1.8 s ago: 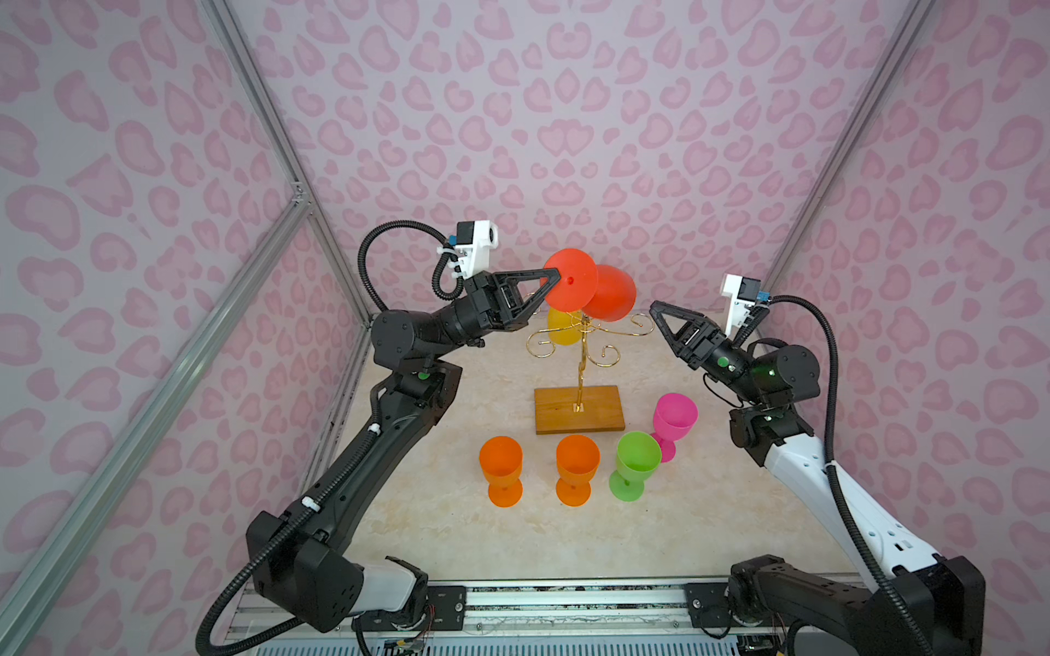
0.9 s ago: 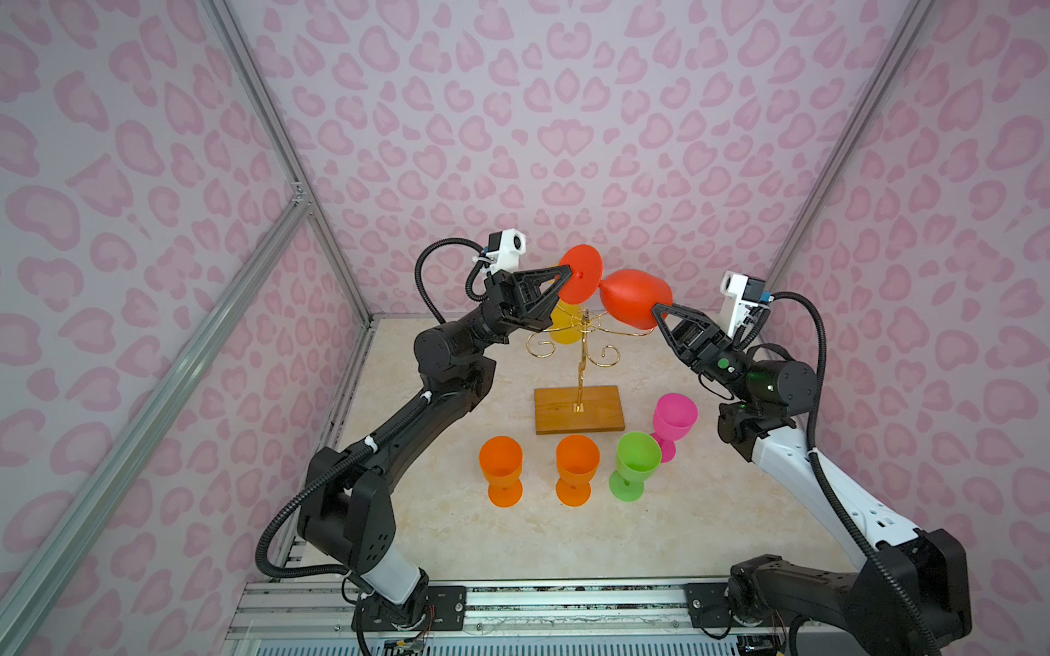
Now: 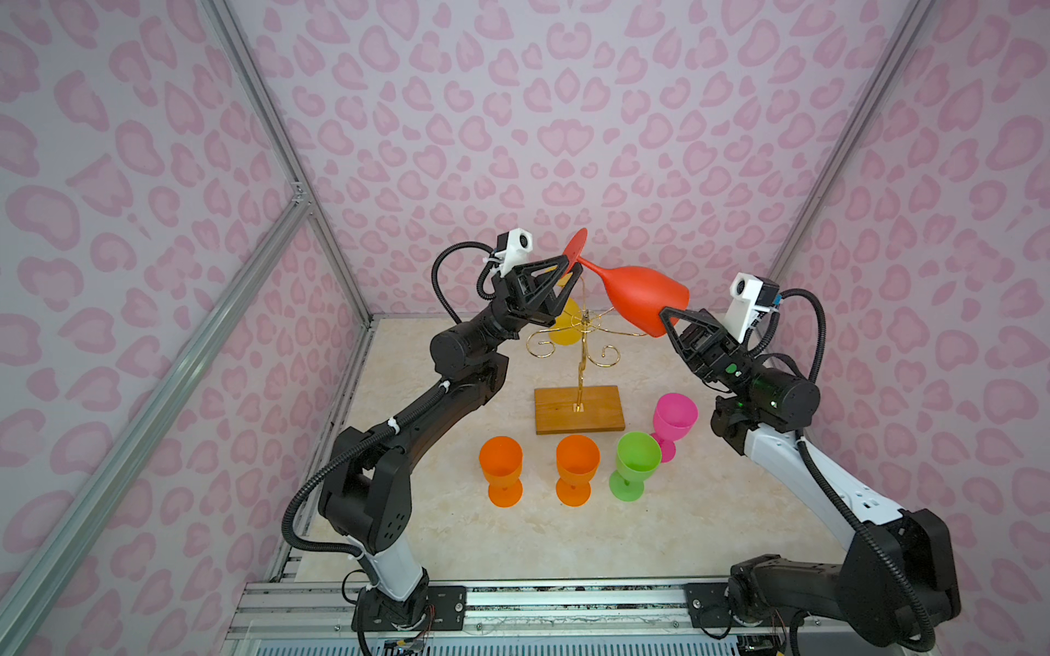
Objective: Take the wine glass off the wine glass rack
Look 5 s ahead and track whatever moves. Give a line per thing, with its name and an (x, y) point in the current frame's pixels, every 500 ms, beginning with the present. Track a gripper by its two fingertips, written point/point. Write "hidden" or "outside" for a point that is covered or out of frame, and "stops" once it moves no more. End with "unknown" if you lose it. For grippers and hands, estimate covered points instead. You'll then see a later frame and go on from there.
red wine glass: (632, 292) (681, 271) (721, 298) (710, 347) (699, 364) (689, 373) (684, 377) stops
robot's left gripper: (581, 267)/(568, 261) (589, 279)/(567, 268) (592, 288)/(572, 281) (588, 299)/(577, 296) (587, 304)/(580, 302) (588, 306)/(582, 304) (589, 310)/(583, 308) (589, 314)/(583, 312) (588, 315)/(583, 315) (575, 310)/(572, 309) (544, 294)/(547, 288)
robot's right gripper: (663, 309)/(663, 309) (702, 292)/(702, 292) (729, 302)/(729, 302) (710, 342)/(710, 342) (686, 360)/(686, 360) (677, 367)/(677, 367) (672, 368)/(672, 368) (669, 373)/(669, 373) (664, 372)/(672, 372) (686, 347)/(696, 347) (694, 299)/(705, 301)

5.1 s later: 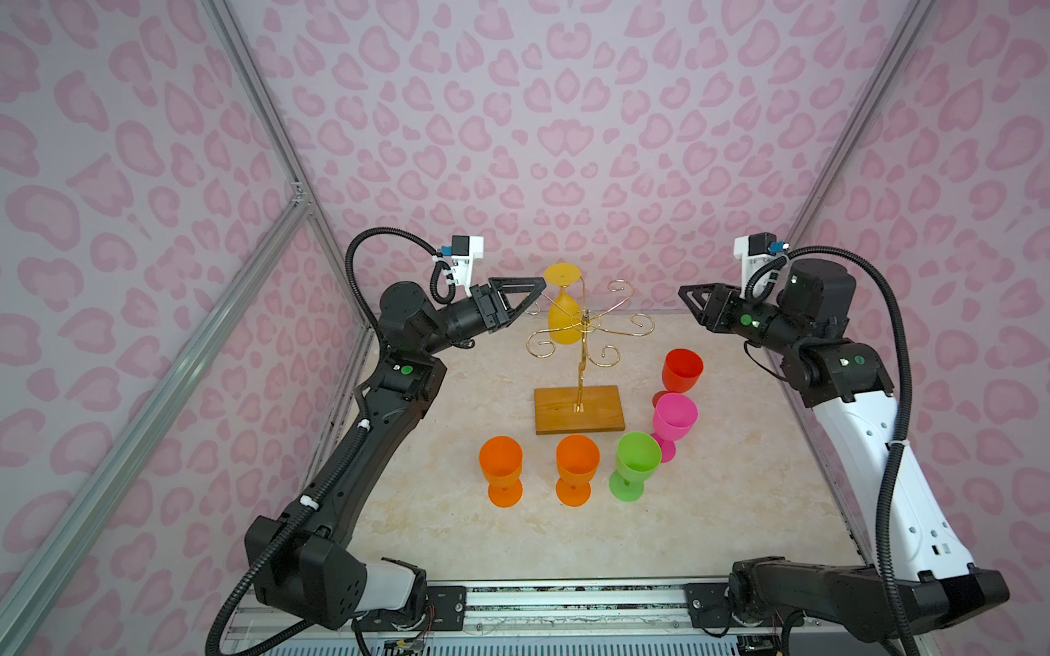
yellow wine glass: (564, 310) (564, 310) (564, 310) (564, 310) (564, 310) (562, 311) (563, 299) (566, 288) stops
robot's left gripper: (538, 289)/(543, 282) (524, 264)/(533, 252) (531, 268)/(542, 257) (540, 271)/(550, 261) (547, 274)/(555, 266) (552, 276)/(557, 270) (554, 275)/(556, 272) (555, 273)/(556, 272) (557, 266)/(557, 265) (563, 267)/(564, 266) (564, 277)/(564, 276)
robot's right gripper: (679, 290)/(691, 291) (649, 280)/(659, 281) (677, 293)/(688, 294) (682, 295)/(692, 297) stops

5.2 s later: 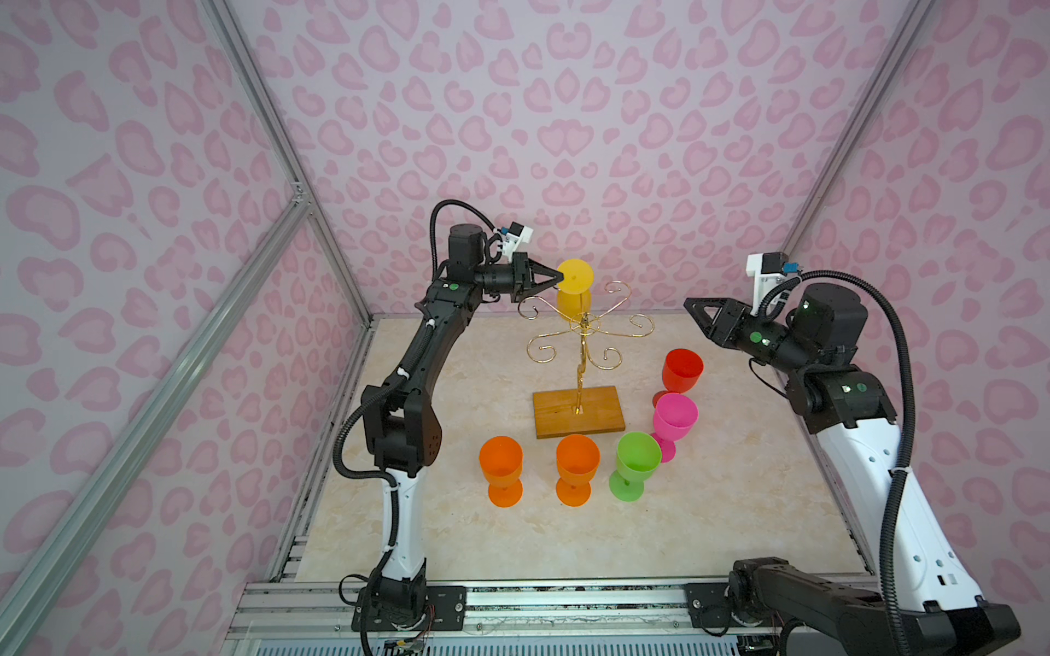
yellow wine glass: (574, 290) (569, 289) (567, 289) (564, 292) (560, 297) (556, 299) (553, 296) (546, 294) (521, 283) (477, 249) (513, 254)
robot's left gripper: (563, 277)/(563, 277) (553, 274)/(553, 273) (552, 276)/(552, 276) (549, 278)/(549, 278) (545, 287)/(546, 286) (539, 285)/(539, 285) (537, 279)/(538, 279) (531, 283)/(531, 282) (508, 276)/(508, 276) (462, 247)/(462, 247) (494, 262)/(494, 262)
robot's right gripper: (687, 301)/(695, 304) (688, 301)/(697, 304) (689, 301)/(697, 304) (688, 303)/(696, 306) (686, 304)/(695, 307) (686, 306)/(695, 309) (687, 304)/(695, 307) (688, 304)/(696, 307) (688, 304)/(696, 307) (685, 304)/(693, 307) (656, 291)/(662, 291)

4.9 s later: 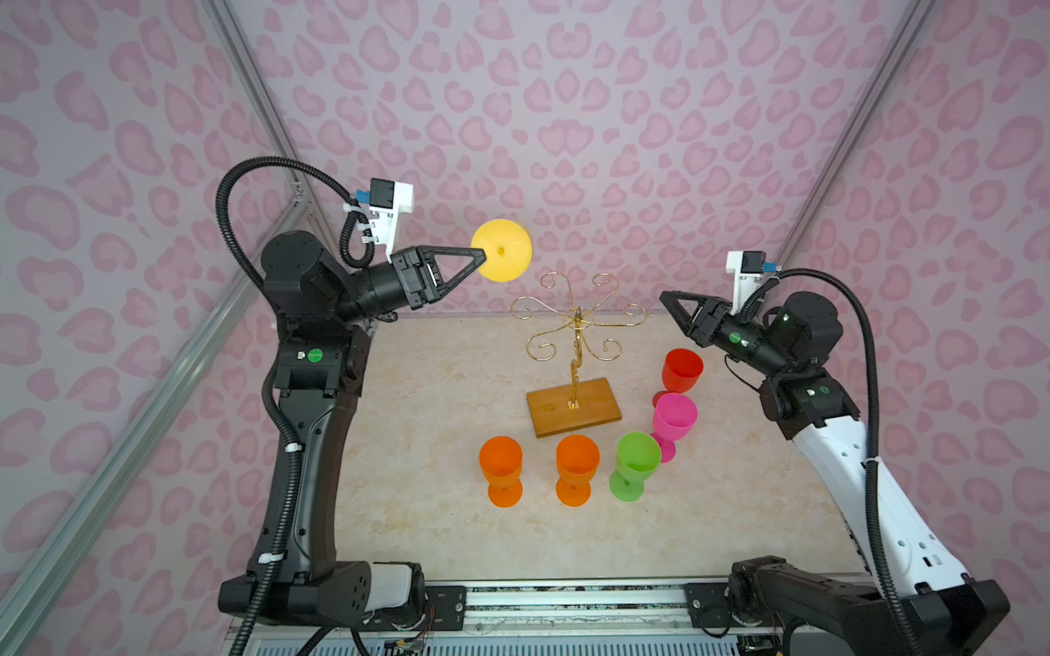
yellow wine glass: (502, 251) (558, 266) (590, 268) (603, 269) (615, 272) (625, 271) (659, 247) (710, 262) (726, 302) (716, 334) (706, 342)
robot's left gripper: (483, 255)/(483, 255) (525, 281)/(524, 281) (539, 276)/(538, 276) (551, 279)/(550, 278) (556, 273)/(554, 272) (556, 264)/(553, 263) (565, 278)/(547, 272) (569, 294)/(549, 291) (569, 304)/(551, 305) stops
robot's right gripper: (662, 295)/(669, 295) (643, 280)/(642, 279) (647, 278)/(641, 274) (650, 280)/(642, 275) (652, 284)/(647, 279) (660, 285)/(659, 285) (685, 268)/(685, 268) (730, 245)/(730, 245) (720, 302)/(721, 303) (705, 322)/(705, 322) (692, 334)/(692, 334)

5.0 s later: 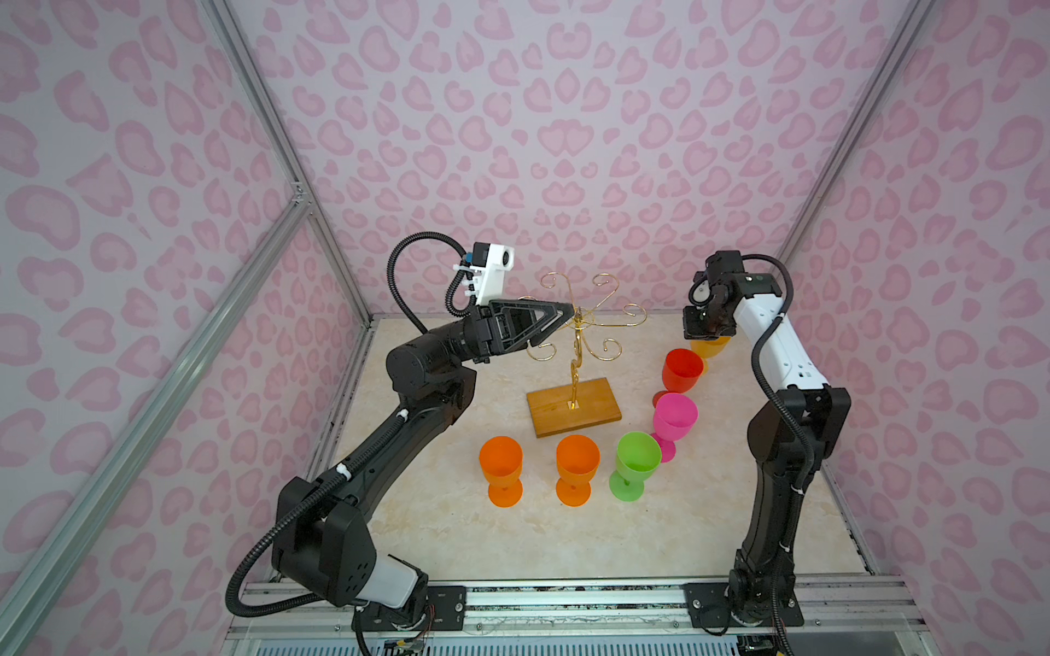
robot's left gripper: (572, 310)/(556, 311) (574, 311)/(558, 312) (575, 313)/(559, 315) (575, 315)/(561, 317) (519, 294)/(523, 296) (394, 355)/(432, 344) (387, 410)/(422, 400) (390, 410)/(424, 401) (393, 407)/(433, 398) stops
robot's right gripper: (691, 335)/(691, 335) (683, 342)/(683, 342) (677, 340)/(685, 339) (680, 329)/(690, 329) (719, 313)/(731, 314) (733, 383)/(749, 387) (722, 392)/(748, 400) (712, 404)/(739, 410) (713, 398)/(742, 405) (705, 397)/(748, 407) (705, 396)/(748, 407)

